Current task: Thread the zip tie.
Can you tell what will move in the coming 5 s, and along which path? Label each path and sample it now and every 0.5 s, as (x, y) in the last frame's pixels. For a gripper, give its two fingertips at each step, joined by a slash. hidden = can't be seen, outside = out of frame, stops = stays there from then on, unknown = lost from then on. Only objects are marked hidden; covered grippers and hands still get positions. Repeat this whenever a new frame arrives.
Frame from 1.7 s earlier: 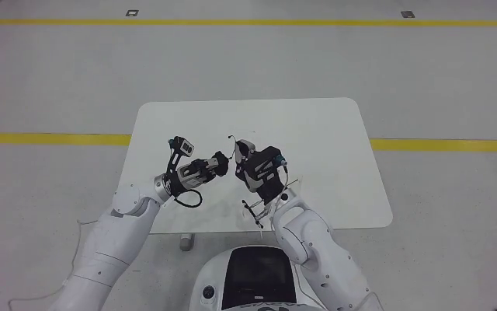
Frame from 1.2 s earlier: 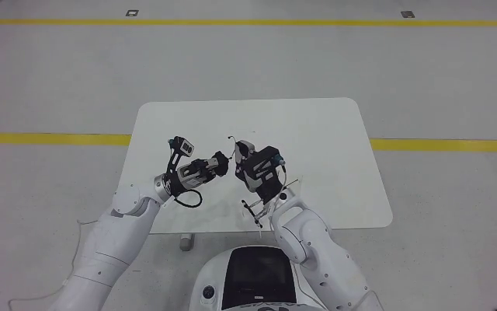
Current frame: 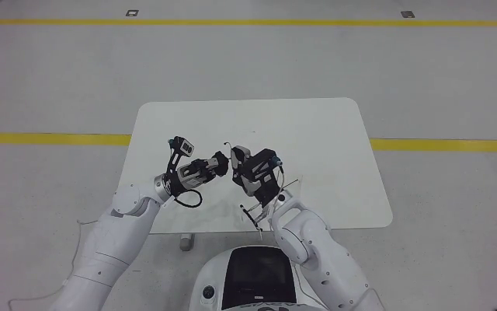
thin black zip tie: (231, 152) (231, 153) (231, 154) (230, 157) (219, 149) (212, 144) (203, 135) (202, 128) (206, 128) stops
thin black zip tie: (217, 162) (217, 163) (217, 163) (217, 162) (208, 160) (203, 158) (194, 149) (195, 144) (198, 143) stops
robot's left gripper: (227, 159)/(227, 159) (227, 159)/(227, 159) (227, 159)/(227, 159) (227, 159)/(227, 159) (225, 155)/(225, 155) (211, 154)/(211, 154) (202, 141)/(201, 141) (204, 136)/(204, 136) stops
robot's right gripper: (230, 150)/(230, 149) (230, 151)/(231, 150) (231, 153)/(231, 152) (227, 156)/(240, 149) (221, 166)/(268, 139) (228, 165)/(274, 130) (226, 167)/(269, 128) (217, 167)/(259, 126) (213, 168)/(254, 126) (214, 153)/(233, 132) (208, 151)/(225, 133)

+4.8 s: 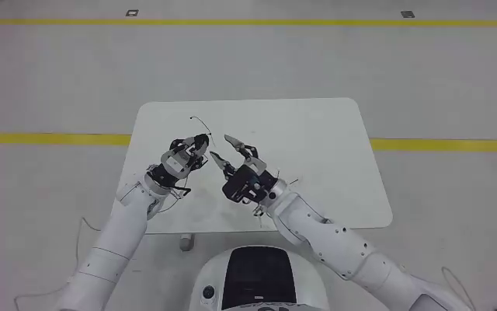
thin black zip tie: (207, 128) (207, 128) (207, 128) (208, 130) (210, 133) (212, 135) (215, 137) (218, 138) (220, 139) (221, 141) (222, 143)
robot's right gripper: (210, 154)/(228, 133) (207, 148)/(221, 132) (211, 142)/(214, 138) (215, 141)/(215, 141) (220, 143)/(221, 142) (223, 144)/(223, 143) (227, 143)/(227, 143) (231, 144)/(231, 143) (233, 145)/(234, 145) (233, 148)/(233, 147) (232, 150)/(232, 150)

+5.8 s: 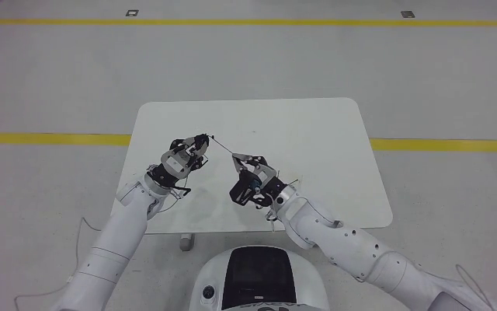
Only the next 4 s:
thin black zip tie: (224, 147) (223, 146) (214, 148) (211, 146) (204, 158) stops
robot's left gripper: (207, 136)/(207, 136) (207, 136)/(207, 136) (207, 136)/(207, 136) (209, 136)/(208, 136) (204, 148)/(204, 148) stops
robot's right gripper: (232, 154)/(233, 153) (236, 152)/(237, 151) (244, 153)/(261, 136) (244, 163)/(283, 127) (251, 163)/(286, 127) (258, 157)/(294, 124) stops

